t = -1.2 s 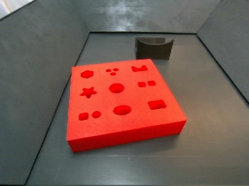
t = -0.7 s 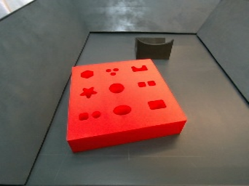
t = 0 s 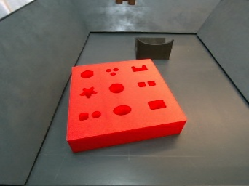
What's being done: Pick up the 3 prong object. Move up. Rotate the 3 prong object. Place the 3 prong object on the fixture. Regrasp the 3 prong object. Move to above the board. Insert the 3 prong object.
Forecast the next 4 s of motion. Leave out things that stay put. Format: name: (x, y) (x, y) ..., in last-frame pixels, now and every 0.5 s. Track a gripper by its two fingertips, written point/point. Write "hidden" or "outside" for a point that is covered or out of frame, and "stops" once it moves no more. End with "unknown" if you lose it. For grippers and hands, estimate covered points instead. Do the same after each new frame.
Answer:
brown three-prong peg: (126, 1) (123, 6) (116, 14) (114, 27) (113, 37) (110, 46) (111, 50) (111, 54) (110, 58)
gripper: outside outside (127, 9)/(110, 6) (124, 29)/(111, 24) (122, 39)/(111, 33) (119, 47)/(109, 41) (119, 49)/(109, 44) (119, 53)/(110, 48) (118, 62)/(109, 56)

